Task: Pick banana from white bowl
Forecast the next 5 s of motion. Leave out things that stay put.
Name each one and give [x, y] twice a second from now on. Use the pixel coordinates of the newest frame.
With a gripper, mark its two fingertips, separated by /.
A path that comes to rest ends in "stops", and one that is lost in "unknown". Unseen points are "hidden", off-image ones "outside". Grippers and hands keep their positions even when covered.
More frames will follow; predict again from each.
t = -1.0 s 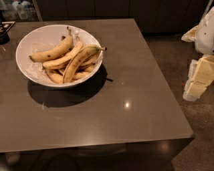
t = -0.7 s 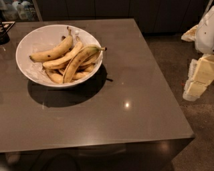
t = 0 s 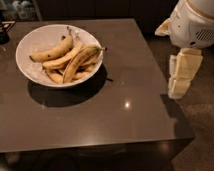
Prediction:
robot gripper: [175, 97]/[156, 33] [161, 95]/[137, 31] [149, 92]/[126, 27] [126, 79]/[107, 21] [110, 74]/[93, 20] [97, 73]/[82, 22] [91, 69]/[79, 24] [91, 65]/[82, 27] [90, 63]/[84, 29] [89, 64]/[84, 33] [88, 66]/[83, 38]

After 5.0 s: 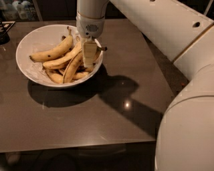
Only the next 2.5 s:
spotted yellow banana: [80, 60] [80, 61] [80, 60] [81, 57] [81, 56] [82, 55]
robot gripper: [88, 66]/[83, 38] [87, 63]/[85, 45] [87, 60]/[86, 47] [88, 59]/[87, 45] [89, 56]/[87, 42] [92, 55]/[89, 41]

